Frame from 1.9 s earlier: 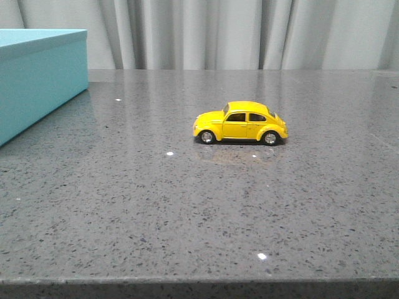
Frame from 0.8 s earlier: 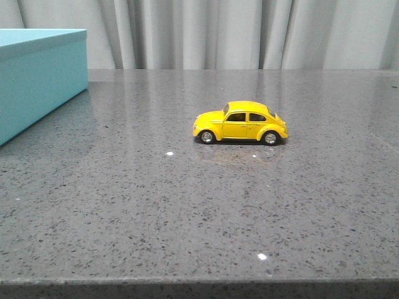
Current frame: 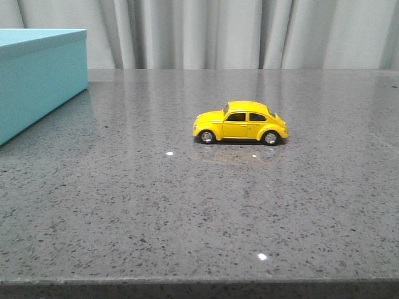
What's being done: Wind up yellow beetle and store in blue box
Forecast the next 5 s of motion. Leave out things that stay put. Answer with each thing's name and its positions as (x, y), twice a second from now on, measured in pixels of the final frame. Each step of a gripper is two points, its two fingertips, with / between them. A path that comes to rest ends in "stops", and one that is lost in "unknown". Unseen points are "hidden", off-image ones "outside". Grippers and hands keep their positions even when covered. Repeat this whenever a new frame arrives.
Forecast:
yellow toy beetle car: (241, 123) (241, 123) (241, 123) (241, 123) (241, 123) (240, 123) (240, 123) (247, 123) (265, 121) (292, 117) (321, 117)
right gripper: outside outside outside (368, 39)/(398, 44) (279, 57)/(328, 64) (243, 83)/(297, 88) (227, 109)/(282, 113) (231, 115)/(287, 117) (248, 113)/(304, 115) (277, 110)/(333, 110) (308, 110)/(364, 108)

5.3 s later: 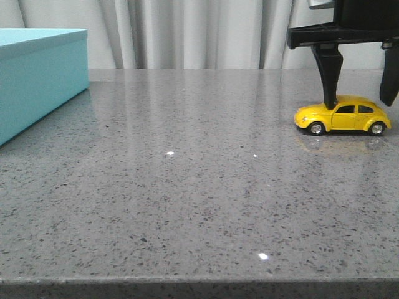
yellow toy beetle car: (342, 116) (252, 115) (117, 115) (77, 115) (77, 115) (77, 115) (77, 115) (77, 115) (89, 59) hidden hidden
left gripper: outside outside outside outside (31, 5)/(36, 0) (67, 64)/(72, 44) (80, 92)/(86, 72) (86, 109)/(91, 93) (101, 56)/(100, 45) outside outside

